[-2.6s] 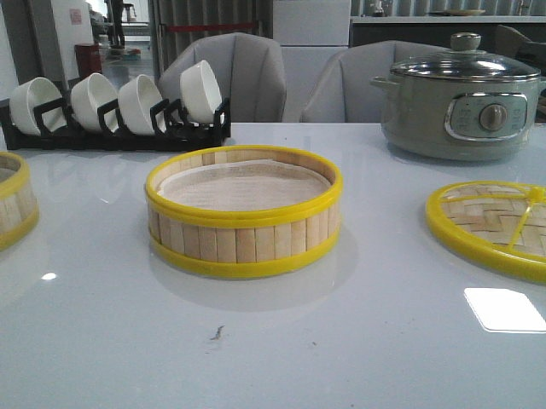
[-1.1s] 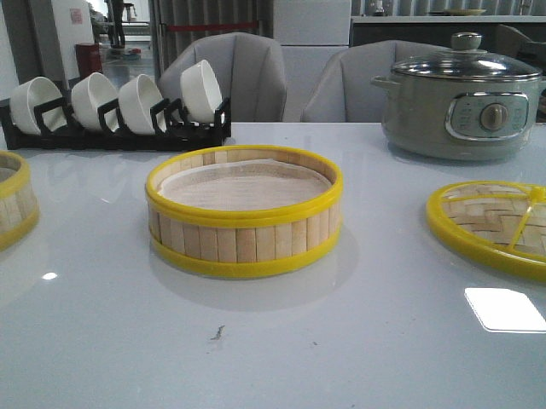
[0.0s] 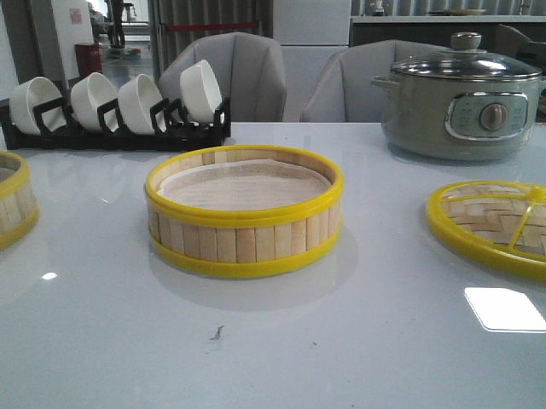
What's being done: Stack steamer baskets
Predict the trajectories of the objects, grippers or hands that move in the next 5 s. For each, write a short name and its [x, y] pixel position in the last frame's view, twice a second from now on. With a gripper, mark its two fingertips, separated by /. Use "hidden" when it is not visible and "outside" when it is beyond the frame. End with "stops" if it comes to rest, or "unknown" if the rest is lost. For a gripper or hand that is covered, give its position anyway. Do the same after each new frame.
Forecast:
bamboo steamer basket with yellow rims: [12, 201] [12, 201] [13, 200] [14, 198] [81, 167] [194, 114] [237, 142] [241, 157] [241, 159] stops
left gripper: outside [35, 161]/[0, 152] [35, 176]/[8, 166] [36, 191]/[16, 181] [127, 168]/[109, 158] [282, 119]/[263, 108] [330, 159]/[312, 149] [338, 177]/[319, 166] [340, 171]/[319, 159] [352, 118]/[311, 102] [302, 55]/[280, 43]

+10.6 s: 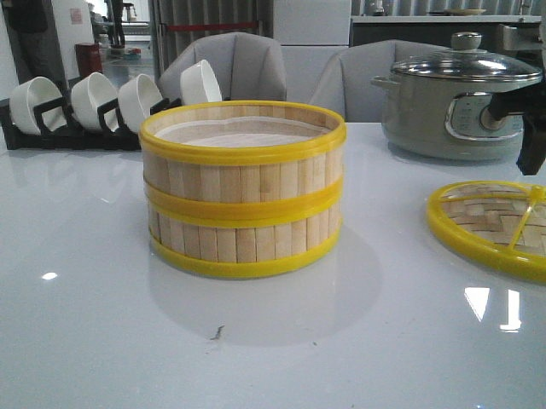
woven steamer lid with yellow rim: [522, 230] [522, 230] [522, 230] [513, 197] [502, 157] [444, 137] [359, 130] [273, 123] [242, 121] stops
right gripper: [527, 175]/[544, 176] [524, 190]/[544, 192] [519, 197]/[544, 197] [508, 165]/[535, 164] [495, 126]/[522, 124] [436, 106]/[462, 105] [349, 99]/[373, 97] [262, 92]/[285, 90] outside outside outside

